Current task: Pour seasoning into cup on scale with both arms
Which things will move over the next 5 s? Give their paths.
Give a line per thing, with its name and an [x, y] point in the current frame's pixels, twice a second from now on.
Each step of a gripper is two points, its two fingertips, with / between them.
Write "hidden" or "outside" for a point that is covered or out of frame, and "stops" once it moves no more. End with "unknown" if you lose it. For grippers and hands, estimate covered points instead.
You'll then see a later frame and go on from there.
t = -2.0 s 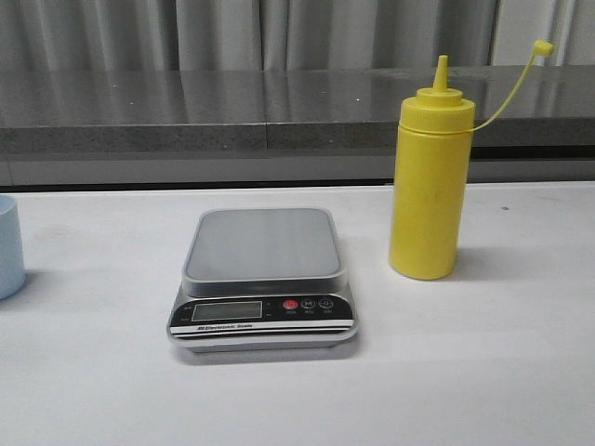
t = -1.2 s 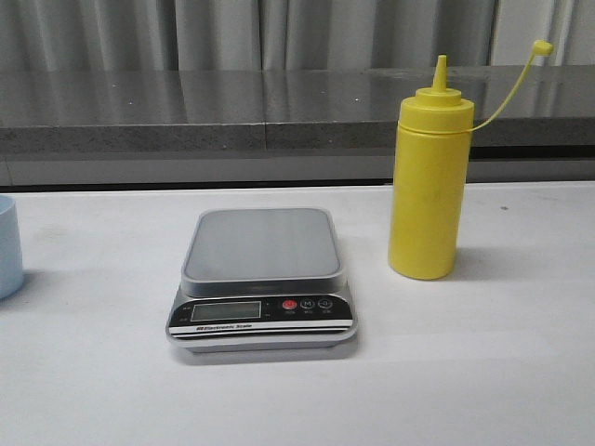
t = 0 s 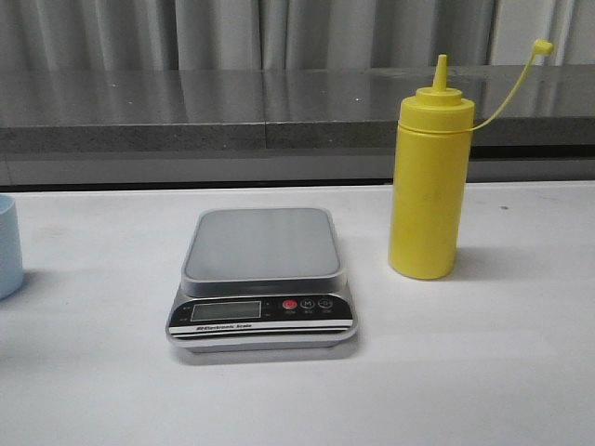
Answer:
light blue cup: [6, 246] [6, 246] [6, 246] [6, 246] [14, 211] [23, 175] [107, 160] [242, 158] [250, 185] [254, 197] [256, 198]
robot's left gripper: outside outside outside outside outside outside [67, 144]/[70, 143] [231, 156]/[233, 156] [253, 192]/[256, 192] [254, 197]/[257, 197] [227, 207]/[283, 211]

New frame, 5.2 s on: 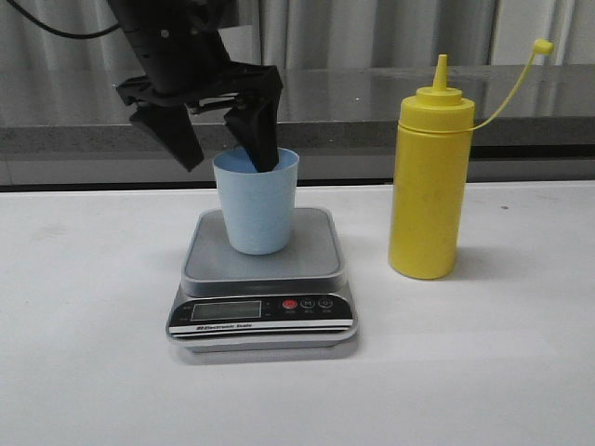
robot's left gripper: [229, 184]/[288, 186] [165, 63]/[230, 53] outside outside stops
robot's right gripper: outside outside outside outside outside outside outside outside outside outside [580, 114]/outside

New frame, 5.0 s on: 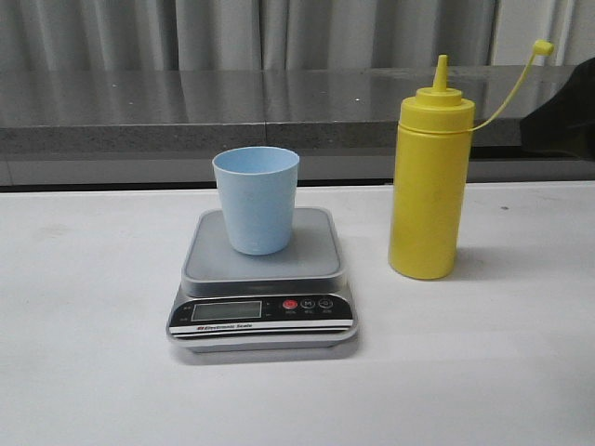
yellow squeeze bottle: [430, 180] [430, 180] [430, 180] [430, 180] [430, 180] [425, 168] [420, 142] [408, 114] [395, 107] [377, 116] [376, 103]
robot's right gripper: [580, 114]/outside [502, 160]/[570, 149] [469, 180]/[532, 172] [434, 176]/[491, 166] [415, 177]/[469, 166] [416, 164]/[461, 156] [402, 132]/[445, 113] [392, 134]/[420, 90] [378, 116]/[392, 61] [359, 144]/[356, 87] [369, 127]/[351, 70]

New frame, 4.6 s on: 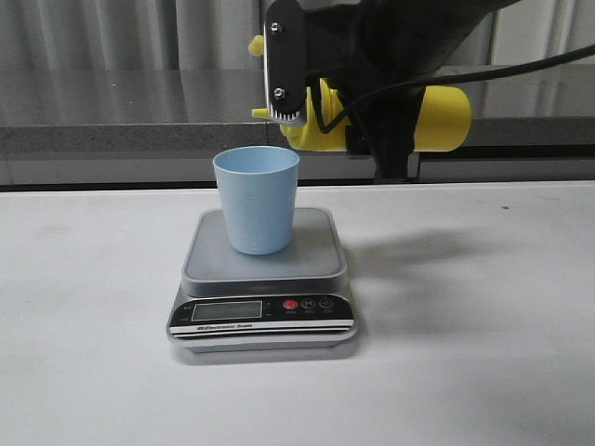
yellow squeeze bottle: [373, 117] [377, 99] [376, 98] [385, 85] [409, 65] [431, 64] [430, 106] [413, 158] [408, 178] [412, 179] [416, 180]
robot's right gripper: [361, 143]/[354, 85] [369, 122]/[350, 65] [368, 120]/[349, 62] [371, 107]/[371, 45] [384, 46]/outside [415, 29]/[466, 13] [413, 88]/[462, 74] [397, 153]/[442, 140] [395, 173]/[439, 160] [389, 174]/[444, 158] [399, 171]/[456, 155]

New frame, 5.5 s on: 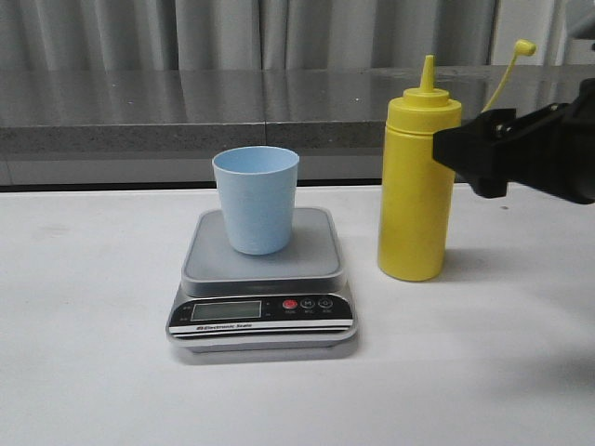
robot's right gripper: [473, 138]/[543, 129] outside outside stops

